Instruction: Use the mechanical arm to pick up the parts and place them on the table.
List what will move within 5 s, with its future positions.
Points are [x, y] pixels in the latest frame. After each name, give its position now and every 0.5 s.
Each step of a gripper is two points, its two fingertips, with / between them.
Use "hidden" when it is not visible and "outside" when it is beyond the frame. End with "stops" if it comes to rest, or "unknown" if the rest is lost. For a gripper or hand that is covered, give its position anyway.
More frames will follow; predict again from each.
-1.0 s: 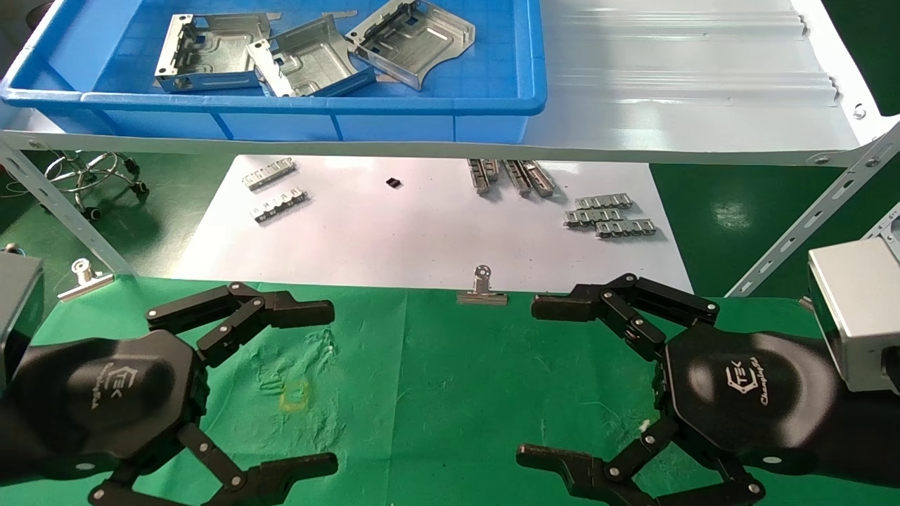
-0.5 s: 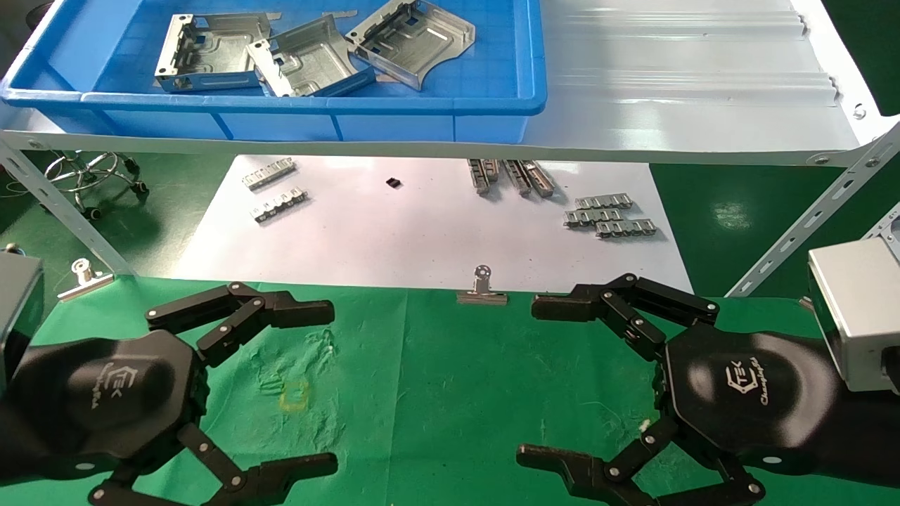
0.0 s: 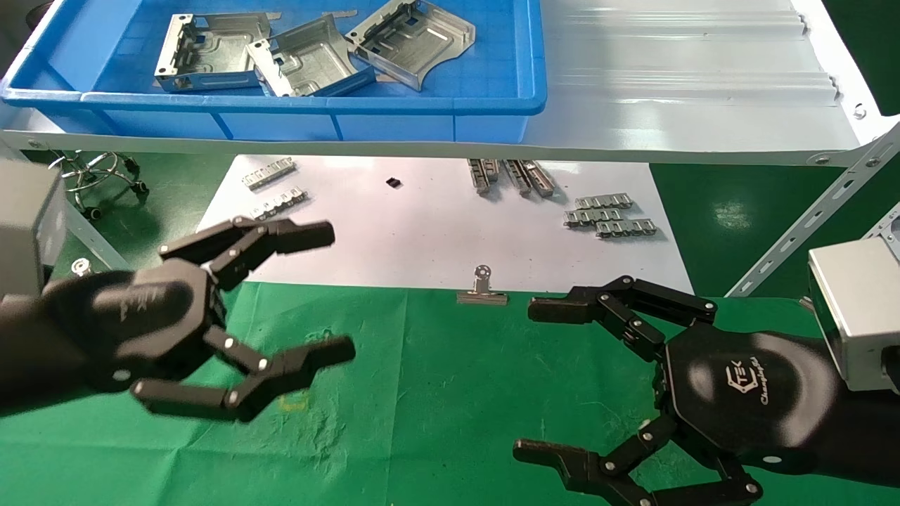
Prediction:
stamped metal bracket: [212, 52] [212, 52] [212, 52] [212, 52] [212, 52] [211, 52] [204, 50] [193, 35] [207, 10] [273, 93] [269, 318]
robot's left gripper: [326, 338]/[312, 246] [327, 126]/[290, 78] [251, 51]/[203, 26] [203, 44]/[147, 27] [194, 55]/[135, 40] [185, 54]/[132, 40] [173, 49]/[142, 41] [157, 24]/[146, 21] outside [244, 78]/[238, 67] [273, 299]/[272, 286]
robot's right gripper: [479, 458]/[489, 322] [469, 438]/[478, 334] [460, 404]/[465, 360] [460, 386]/[461, 376] stops

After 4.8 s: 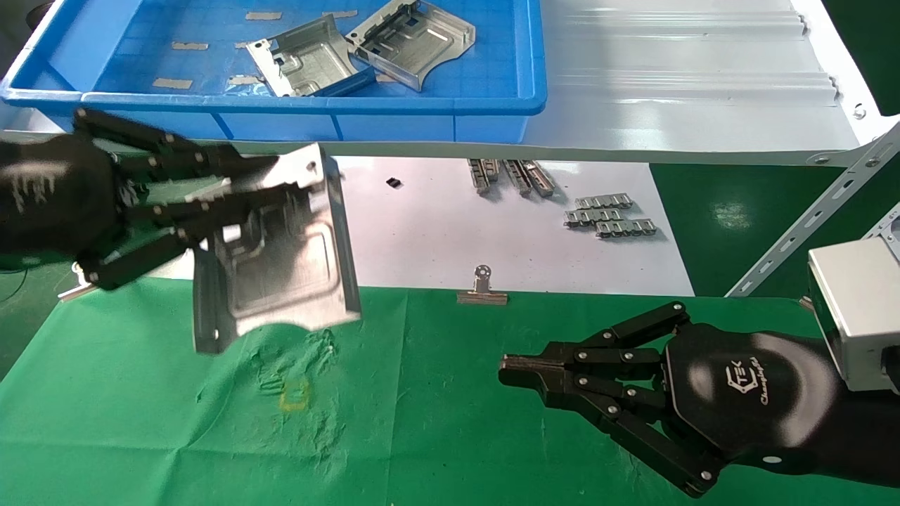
stamped metal bracket: [276, 250] [259, 419] [277, 405] [286, 398] stops
robot's left gripper: [267, 211]/[265, 198] [269, 371]/[271, 360] [282, 381]/[284, 371] [288, 374]/[290, 364] [280, 388]/[282, 365] [286, 409]/[286, 355] [297, 416]/[294, 335] [305, 427]/[302, 331] [304, 460]/[307, 343] [301, 484]/[308, 353] [301, 479]/[308, 350]
robot's right gripper: [460, 385]/[461, 378] [460, 385]/[461, 378] [460, 385]/[461, 378] [460, 385]/[461, 378] [460, 385]/[461, 378] [460, 389]/[461, 374] [462, 412]/[468, 353] [472, 445]/[481, 330] [481, 460]/[491, 320] stops

